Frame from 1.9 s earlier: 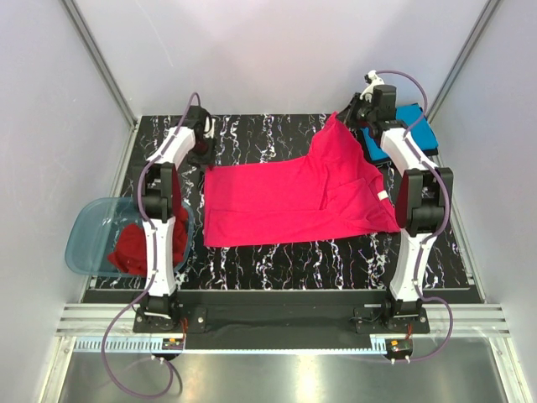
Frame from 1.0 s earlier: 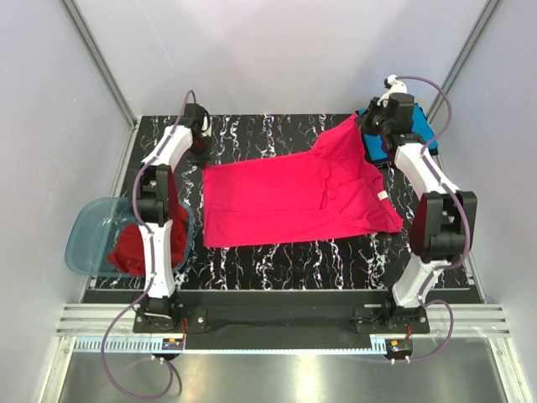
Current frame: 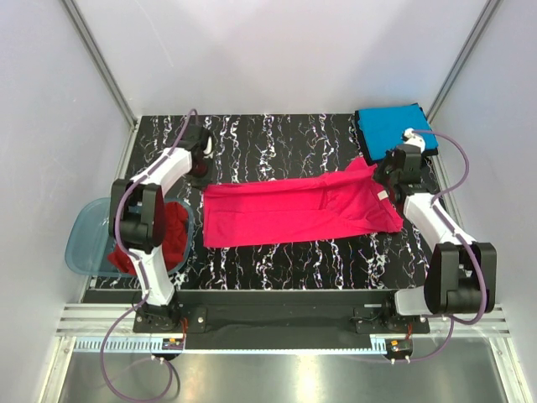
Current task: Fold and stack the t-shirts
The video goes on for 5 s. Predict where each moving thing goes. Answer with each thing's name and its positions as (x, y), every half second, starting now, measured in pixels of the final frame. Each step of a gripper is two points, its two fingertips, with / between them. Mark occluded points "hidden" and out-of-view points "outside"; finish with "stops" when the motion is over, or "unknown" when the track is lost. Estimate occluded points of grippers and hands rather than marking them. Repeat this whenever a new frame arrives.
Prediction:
robot's left gripper: (204, 189)/(204, 189) (204, 198)/(204, 198) (202, 199)/(208, 200) (226, 195)/(233, 197) (224, 205)/(231, 207) (228, 190)/(237, 191) (266, 197)/(277, 196) (313, 206)/(325, 202) (321, 211)/(333, 207) (331, 211)/(342, 208) (335, 214)/(335, 214)
robot's right gripper: (377, 170)/(377, 170) (381, 179)/(381, 179) (374, 196)/(380, 200) (347, 180)/(353, 184) (329, 191)/(335, 193) (324, 208)/(328, 209) (351, 203)/(357, 207) (378, 199)/(383, 205) (374, 203)/(379, 210) (373, 208)/(376, 211) (383, 212)/(383, 212)

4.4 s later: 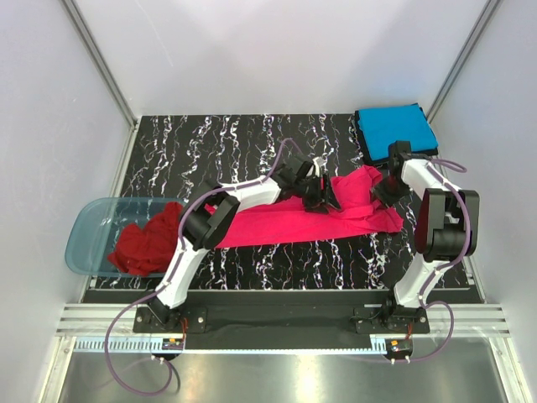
robot's left gripper: (328, 212)/(340, 208) (337, 213)/(337, 213) (329, 219)/(330, 219) (328, 206)/(336, 204) (328, 213)/(338, 211) (329, 212)/(340, 213) (337, 210)/(347, 213) (341, 214)/(341, 214) (337, 213)/(337, 213) (331, 217)/(331, 217) (329, 213)/(329, 213)
robot's right gripper: (373, 203)/(378, 209) (380, 209)/(380, 209) (381, 226)/(381, 226) (375, 225)/(375, 225) (373, 224)/(373, 224) (372, 226)/(372, 226) (372, 225)/(372, 225) (366, 228)/(366, 228) (371, 241)/(371, 241) (378, 221)/(378, 221) (370, 203)/(370, 203)

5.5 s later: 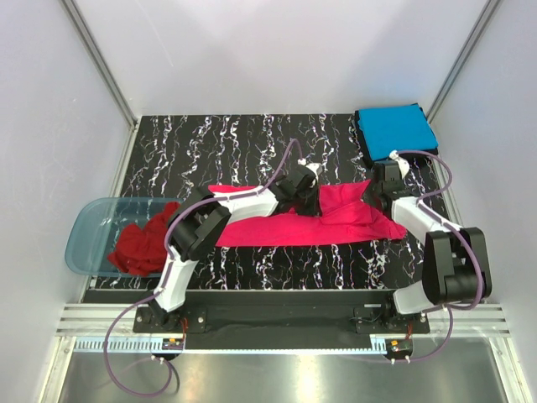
bright pink t-shirt: (303, 214) (303, 214) (303, 214) (305, 213) (306, 212) (305, 213) (303, 214) (291, 205) (281, 191) (282, 189) (287, 192)
robot's left gripper: (321, 214)/(321, 214) (315, 214)/(321, 215) (287, 183)/(297, 183) (255, 191)/(264, 189) (250, 192)/(261, 189) (265, 202)/(276, 201) (242, 220)/(252, 219) (235, 225)/(246, 223) (236, 220)/(249, 220) (246, 242)/(258, 244) (269, 260)/(281, 261)
robot's right gripper: (368, 197)/(368, 197) (362, 191)/(367, 194) (371, 178)/(371, 178) (379, 183)/(380, 183) (370, 169)/(373, 171) (368, 164)/(376, 172) (356, 202)/(362, 207) (341, 185)/(346, 189) (318, 151)/(323, 155) (315, 132)/(321, 136) (342, 124)/(349, 129)

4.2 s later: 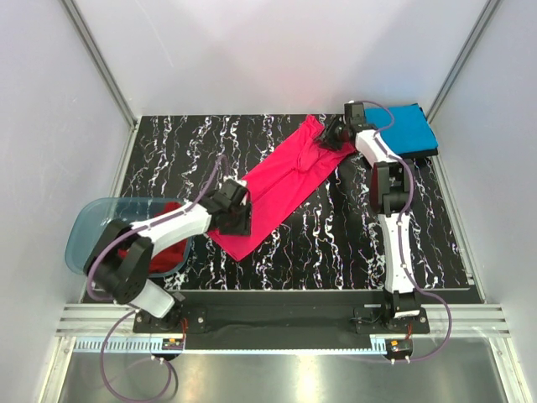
bright pink t-shirt: (279, 186) (284, 190) (289, 194) (292, 196) (293, 196) (297, 195) stops
robot's left gripper: (237, 233)/(250, 233) (259, 248)/(271, 250) (268, 260)/(280, 261) (263, 266)/(276, 267) (265, 267)/(277, 268) (281, 259)/(295, 262) (237, 238)/(248, 239) (249, 261)/(255, 262) (246, 255)/(256, 255) (227, 233)/(240, 233) (227, 251)/(242, 251)
robot's right gripper: (315, 142)/(320, 145) (324, 121)/(331, 126) (348, 141)/(353, 145) (351, 141)/(355, 145) (352, 137)/(352, 137) (348, 129)/(349, 131) (352, 118)/(357, 122) (346, 162)/(351, 166) (301, 201)/(307, 204) (291, 236)/(292, 236) (321, 262)/(321, 262)

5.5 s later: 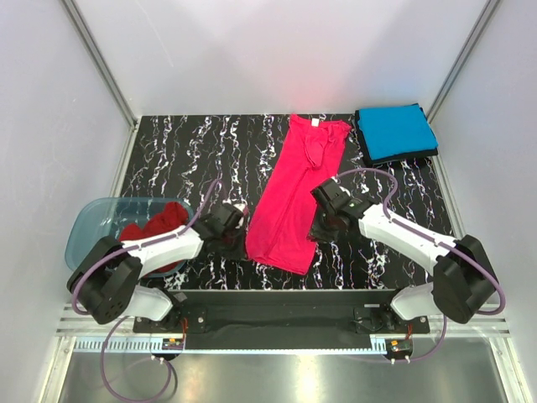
bright pink t-shirt: (299, 195) (301, 202) (302, 207) stops
robot's left gripper: (247, 258)/(247, 258) (265, 281)/(267, 281) (250, 265)/(264, 265) (244, 264)/(259, 264) (248, 267)/(263, 268) (249, 269)/(264, 270) (252, 273)/(262, 274) (255, 273)/(263, 274) (244, 269)/(255, 271) (254, 272)/(263, 273) (255, 270)/(264, 271)
robot's right gripper: (309, 238)/(312, 239) (318, 241)/(321, 242) (294, 254)/(300, 256) (285, 275)/(289, 275) (297, 280)/(297, 280) (283, 271)/(289, 273) (290, 277)/(290, 277) (291, 274)/(297, 276) (331, 283)/(336, 286) (335, 284)/(341, 287) (331, 277)/(337, 280)

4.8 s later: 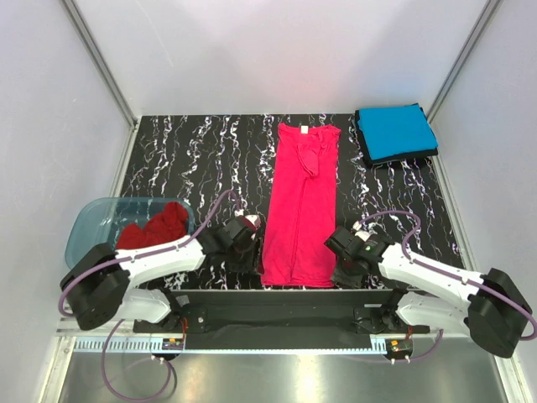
bright pink t-shirt: (302, 207) (302, 206) (302, 206) (302, 206) (304, 193) (305, 181) (305, 177) stops
robot's left gripper: (253, 271)/(263, 272) (258, 274)/(265, 275) (267, 280)/(267, 280) (262, 275)/(262, 275) (270, 237)/(270, 237) (277, 193)/(277, 193) (279, 168)/(279, 168) (267, 167)/(272, 166) (283, 179)/(286, 179) (279, 178)/(283, 178) (273, 154)/(280, 154)
robot's right gripper: (334, 282)/(340, 285) (333, 279)/(339, 282) (332, 280)/(336, 281) (332, 274)/(332, 274) (334, 236)/(334, 236) (340, 195)/(340, 195) (339, 173)/(339, 173) (336, 161)/(340, 162) (328, 181)/(329, 181) (322, 181)/(322, 181) (331, 171)/(335, 173)

